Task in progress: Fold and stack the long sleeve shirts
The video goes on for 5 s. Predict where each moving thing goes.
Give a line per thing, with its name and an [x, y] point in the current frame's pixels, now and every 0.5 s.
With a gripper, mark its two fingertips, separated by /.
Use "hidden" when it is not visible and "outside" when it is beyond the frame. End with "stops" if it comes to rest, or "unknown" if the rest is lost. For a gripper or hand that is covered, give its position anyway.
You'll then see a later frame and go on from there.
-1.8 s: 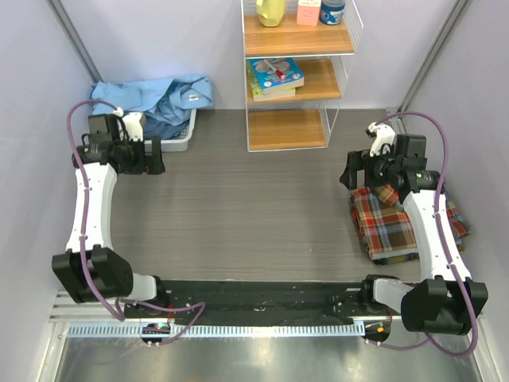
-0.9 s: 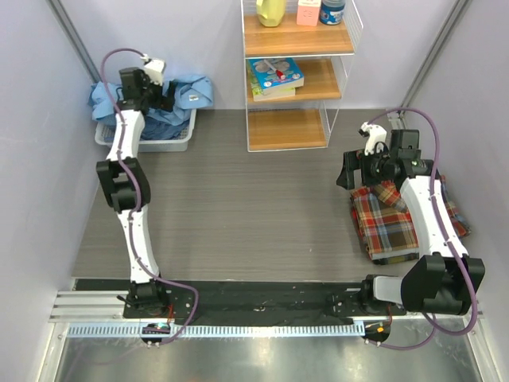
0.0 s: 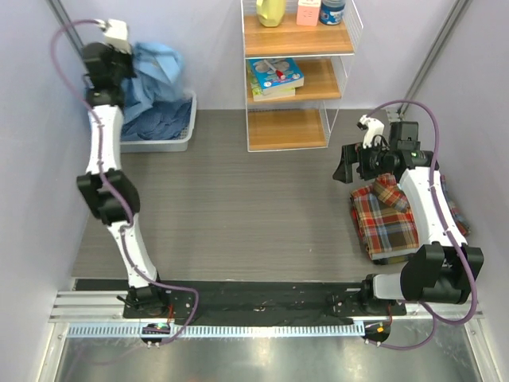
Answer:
light blue long sleeve shirt: [149, 78] [153, 92] [220, 184] [234, 204] [232, 204] [230, 203] [234, 194] [259, 189] [275, 193] [274, 195] [271, 197]
robot's left gripper: [134, 54]/[134, 54] [130, 31]/[131, 31] [175, 192]/[193, 203] [172, 231]/[180, 252] [147, 215]/[158, 231] [150, 226]/[156, 234] [149, 195]/[149, 195] [235, 215]/[235, 216] [207, 191]/[215, 204] [219, 185]/[223, 190] [224, 148]/[227, 150]
robot's right gripper: [334, 176]/[356, 170] [330, 162]/[351, 154] [314, 179]/[331, 170] [273, 227]/[281, 207] [253, 245]/[253, 222] [248, 235]/[247, 234] [256, 184]/[256, 184] [288, 149]/[288, 149] [303, 154]/[303, 154] [304, 153]/[304, 153] [309, 159]/[309, 159]

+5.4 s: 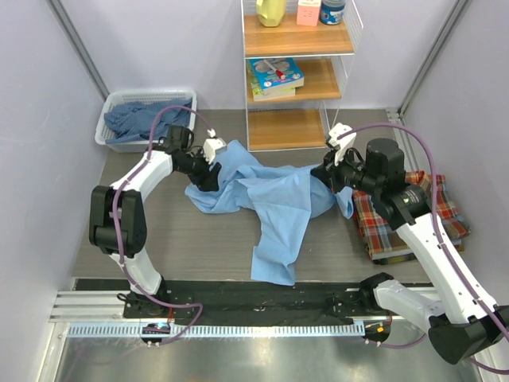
light blue long sleeve shirt: [270, 199] [270, 199] [272, 198] [276, 195] [269, 179] [250, 157] [242, 176] [236, 201] [242, 221] [243, 223] [247, 223]
robot's left gripper: [211, 178]/[219, 188] [215, 157]/[217, 159] [193, 196]/[199, 204] [207, 207]/[210, 215] [200, 187]/[200, 187] [145, 112]/[145, 112] [85, 151]/[85, 152] [142, 124]/[143, 124] [148, 165]/[166, 176] [158, 222]/[167, 230] [153, 249]/[159, 259]
robot's right gripper: [313, 170]/[313, 170] [315, 171]/[315, 171] [313, 159]/[313, 159] [312, 153]/[312, 153] [317, 133]/[317, 133] [334, 86]/[334, 86] [413, 131]/[413, 131] [320, 118]/[321, 117] [324, 156]/[342, 145] [312, 227]/[320, 222] [329, 220]/[336, 216]

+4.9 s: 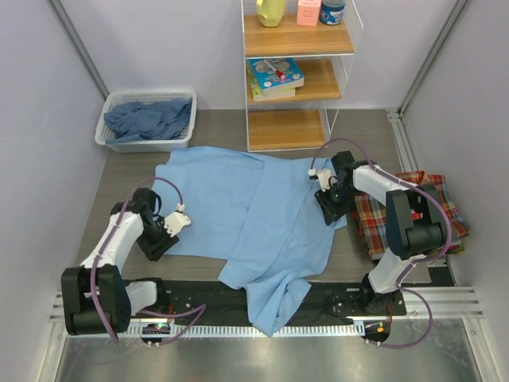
robot's left gripper: [152, 250]/[158, 259] [165, 207]/[173, 216] [159, 242]/[163, 247] [164, 226]/[174, 238] [168, 225]/[178, 236] [166, 221]/[179, 231] [164, 216]/[179, 225] [162, 218]/[176, 227] [161, 219]/[170, 227] [157, 246]/[159, 251] [168, 206]/[173, 212]
robot's right gripper: [327, 224]/[333, 220] [315, 211]/[320, 205] [316, 238]/[320, 232] [282, 224]/[285, 214] [298, 277]/[297, 271] [260, 265]/[258, 242] [242, 290]/[239, 268] [238, 279]/[237, 278] [242, 222]/[242, 222] [274, 149]/[274, 149] [291, 115]/[291, 115]

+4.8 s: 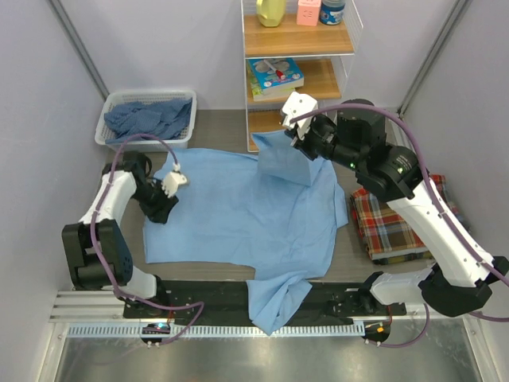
light blue long sleeve shirt: [250, 218] [249, 217] [249, 216] [248, 215] [249, 215] [249, 215] [250, 217] [249, 226] stops
robot's left gripper: [162, 215]/[167, 223] [164, 230]/[167, 234] [157, 208]/[165, 219] [161, 154]/[169, 167] [164, 146]/[170, 160] [170, 160]/[171, 160] [167, 175]/[167, 175] [167, 199]/[167, 201] [170, 166]/[178, 191] [205, 157]/[212, 192] [244, 173]/[247, 194]
robot's right gripper: [287, 130]/[287, 130] [300, 100]/[300, 100] [295, 78]/[295, 78] [295, 82]/[295, 82] [299, 74]/[299, 74] [300, 73]/[300, 73] [323, 83]/[323, 83] [304, 145]/[304, 145] [276, 159]/[276, 159] [265, 165]/[265, 165] [254, 181]/[254, 181]

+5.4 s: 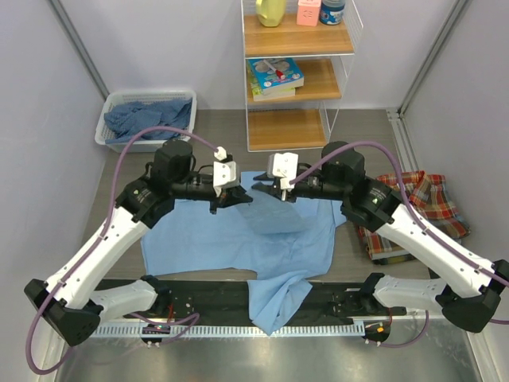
robot's left gripper: [253, 199]/[253, 199] [235, 245]/[235, 245] [235, 258]/[235, 258] [215, 192]/[215, 192] [184, 190]/[184, 190] [165, 199]/[178, 199] [172, 207]/[182, 210] [168, 195]/[179, 196] [167, 195]/[178, 196] [174, 188]/[175, 188] [172, 173]/[172, 173]
robot's right gripper: [252, 185]/[253, 178] [281, 163]/[293, 149] [306, 185]/[312, 183] [303, 183]/[313, 178] [304, 184]/[313, 178] [303, 198]/[311, 193] [305, 204]/[312, 199] [300, 192]/[309, 185] [290, 183]/[300, 176] [291, 187]/[301, 180] [290, 178]/[301, 170]

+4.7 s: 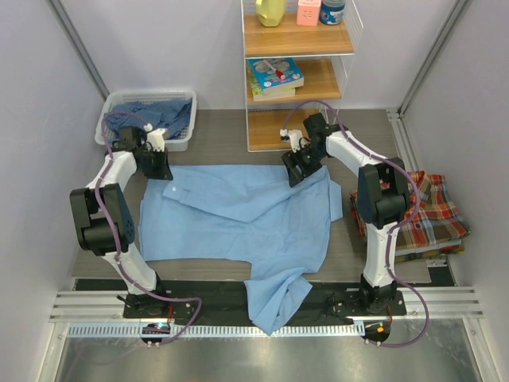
robot's left gripper: [172, 177]/[172, 178] [174, 173]/[174, 173] [177, 170]/[177, 170] [181, 167]/[181, 167] [171, 164]/[171, 164] [165, 178]/[166, 178] [163, 168]/[164, 168] [161, 184]/[161, 184] [157, 187]/[168, 189] [166, 203]/[175, 205] [168, 221]/[178, 235]
robot's right gripper: [290, 186]/[301, 178] [291, 178]/[301, 171] [294, 183]/[305, 174] [296, 186]/[306, 178] [296, 181]/[306, 173] [297, 179]/[306, 173] [297, 178]/[305, 172] [295, 182]/[303, 177] [296, 189]/[303, 183] [300, 189]/[306, 183] [299, 232]/[301, 213]

